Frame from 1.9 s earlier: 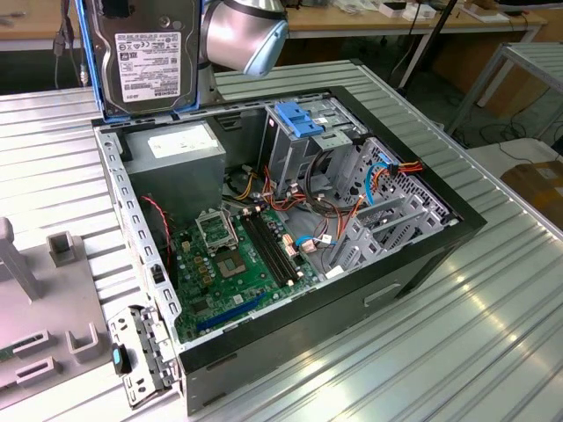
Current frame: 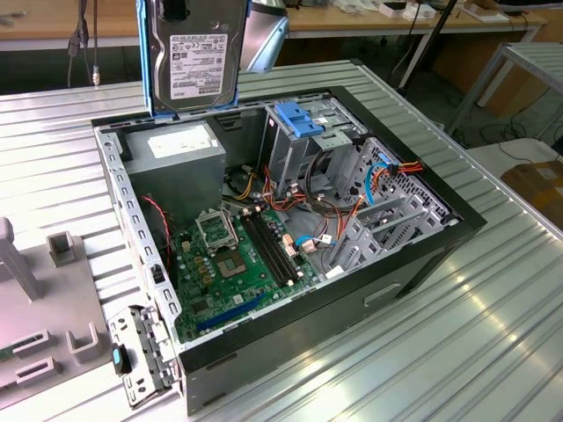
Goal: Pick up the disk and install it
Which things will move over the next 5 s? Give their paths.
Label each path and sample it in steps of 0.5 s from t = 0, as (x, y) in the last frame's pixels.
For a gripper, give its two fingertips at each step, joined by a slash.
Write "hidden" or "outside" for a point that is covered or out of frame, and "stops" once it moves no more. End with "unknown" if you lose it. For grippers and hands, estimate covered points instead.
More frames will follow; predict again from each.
hard disk in blue caddy: (194, 47) (196, 48) (199, 48) (202, 49) (205, 49) (213, 56) (222, 63) (234, 71) (249, 79) (264, 88) (273, 97)
gripper: (169, 6)/(178, 19) (177, 7)/(186, 20) (177, 7)/(187, 20) (177, 7)/(187, 20) (179, 9)/(188, 22) (184, 14)/(193, 28) (191, 23)/(201, 37) (213, 27)/(224, 41) (225, 39)/(237, 54) (238, 54)/(251, 70) (249, 65)/(262, 82)

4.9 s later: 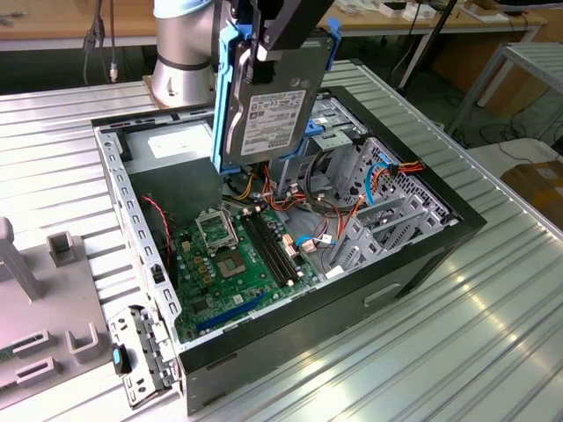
hard disk in blue caddy: (273, 97) (275, 100) (286, 101) (302, 100) (320, 112) (339, 123) (356, 131) (378, 140) (388, 144) (394, 146) (402, 149)
gripper: (248, 65)/(262, 82) (249, 66)/(262, 83) (263, 67)/(277, 83) (281, 68)/(296, 84) (304, 68)/(319, 84) (323, 87)/(339, 104) (342, 101)/(358, 119) (370, 109)/(387, 126) (381, 115)/(398, 133) (385, 115)/(402, 132) (394, 121)/(412, 139)

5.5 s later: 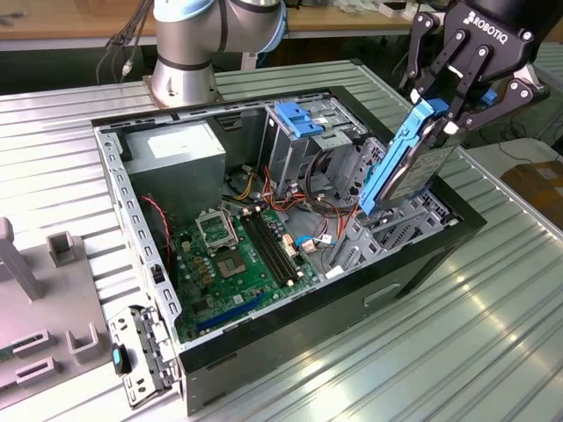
hard disk in blue caddy: (416, 153) (417, 156) (417, 157) (415, 162) (413, 167) (411, 171) (409, 174) (406, 178) (404, 181) (402, 184) (400, 187)
gripper: (413, 125)/(430, 142) (415, 128)/(432, 144) (415, 131)/(432, 147) (415, 136)/(431, 152) (411, 142)/(427, 158) (410, 145)/(426, 161) (407, 150)/(423, 166) (405, 154)/(420, 170) (403, 157)/(418, 173) (401, 160)/(416, 176) (399, 164)/(414, 180)

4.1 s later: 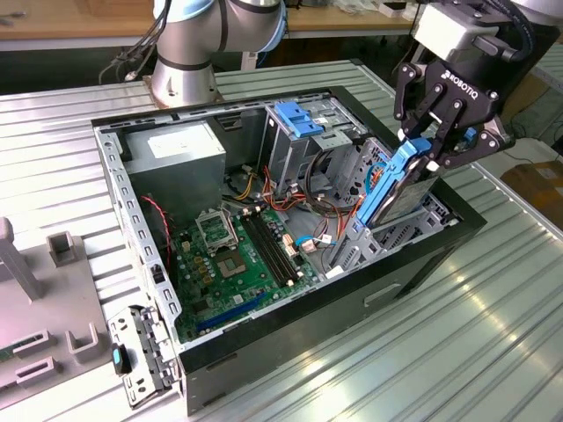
hard disk in blue caddy: (404, 182) (402, 185) (400, 188) (398, 191) (396, 193) (393, 197) (391, 201) (389, 204) (387, 207) stops
gripper: (403, 158)/(418, 174) (401, 161)/(416, 177) (399, 165)/(413, 180) (396, 169)/(411, 185) (394, 172)/(408, 188) (392, 177)/(406, 192) (390, 181)/(403, 196) (387, 185)/(400, 201) (385, 189)/(398, 204) stops

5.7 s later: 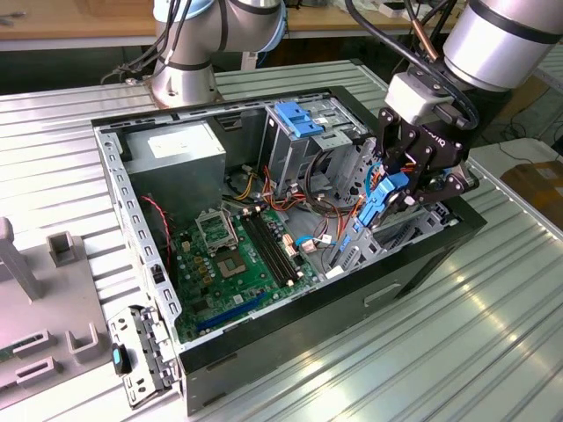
hard disk in blue caddy: (386, 208) (381, 217) (377, 225) (373, 231) stops
gripper: (384, 190)/(398, 205) (383, 188)/(399, 207) (382, 186)/(401, 208) (384, 189)/(399, 206) (401, 193)/(403, 196) (399, 202)/(400, 203) (396, 206)/(397, 207) (395, 208)/(395, 209) (396, 206)/(397, 206) (399, 201)/(400, 202) (401, 199)/(402, 200)

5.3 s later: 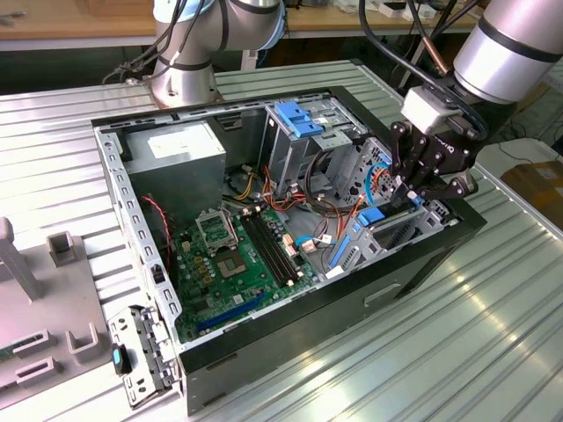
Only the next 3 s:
gripper: (401, 199)/(402, 200) (401, 199)/(402, 200) (403, 197)/(403, 198) (405, 193)/(406, 194) (413, 188)/(414, 189) (422, 183)/(422, 184) (423, 183)/(423, 184)

